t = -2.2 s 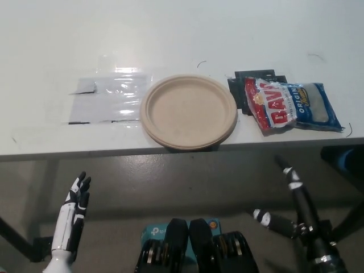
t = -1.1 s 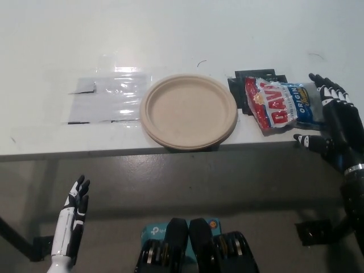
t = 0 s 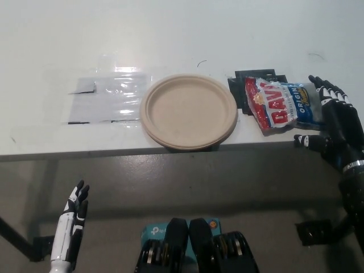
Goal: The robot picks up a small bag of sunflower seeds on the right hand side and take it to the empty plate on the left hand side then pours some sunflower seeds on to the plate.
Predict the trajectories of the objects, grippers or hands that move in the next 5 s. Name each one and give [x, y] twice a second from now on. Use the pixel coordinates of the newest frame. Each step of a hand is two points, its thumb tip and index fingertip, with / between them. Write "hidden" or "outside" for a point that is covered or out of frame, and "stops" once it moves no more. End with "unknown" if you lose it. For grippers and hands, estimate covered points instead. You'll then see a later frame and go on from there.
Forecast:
red, white and blue sunflower seed bag: [291, 106] [291, 106] [291, 106] [291, 103] [287, 93] [282, 91] [266, 100] [253, 98] [243, 100] [241, 104] [243, 107]
pile of sunflower seeds: hidden hidden hidden hidden hidden hidden hidden hidden hidden [201, 100] [200, 113]
left robot hand: [85, 201]/[82, 181] [86, 201]/[82, 181] [86, 202]/[82, 181] [86, 202]/[82, 182] [86, 203]/[82, 182] [85, 202]/[82, 182] [84, 208]/[80, 188] [84, 208]/[80, 188] [84, 207]/[80, 187] [84, 203]/[82, 183] [86, 201]/[84, 179]
right robot hand: [295, 137]/[310, 76] [295, 134]/[309, 75] [293, 134]/[307, 75] [290, 125]/[303, 74] [283, 106]/[289, 76] [279, 101]/[282, 77] [266, 108]/[267, 81] [249, 102]/[254, 78] [238, 106]/[235, 81] [234, 115]/[224, 93] [235, 119]/[223, 100]

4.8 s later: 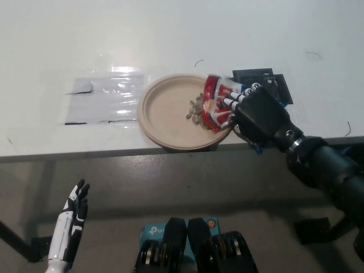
red, white and blue sunflower seed bag: [242, 109] [244, 106] [237, 94] [250, 88] [263, 91] [278, 90] [271, 89] [270, 90] [268, 102] [266, 107] [267, 108]
pile of sunflower seeds: [198, 111] [202, 117] stops
left robot hand: [85, 200]/[83, 179] [88, 204]/[86, 179] [89, 205]/[87, 179] [90, 206]/[88, 180] [90, 206]/[88, 179] [91, 207]/[88, 181] [91, 208]/[89, 181] [91, 208]/[89, 182] [91, 208]/[89, 183] [92, 207]/[89, 183] [96, 187]/[93, 160]
right robot hand: [234, 122]/[222, 102] [237, 114]/[224, 96] [241, 99]/[227, 76] [250, 94]/[245, 67] [264, 98]/[254, 71] [277, 96]/[268, 71] [260, 105]/[250, 61] [238, 120]/[235, 81] [223, 156]/[226, 96] [237, 139]/[247, 61] [250, 176]/[297, 68]

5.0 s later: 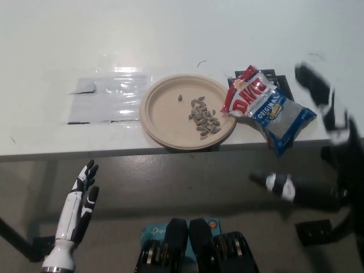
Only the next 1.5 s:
right robot hand: [250, 176]/[297, 68] [243, 213]/[274, 151] [246, 209]/[275, 149] [246, 210]/[275, 150]

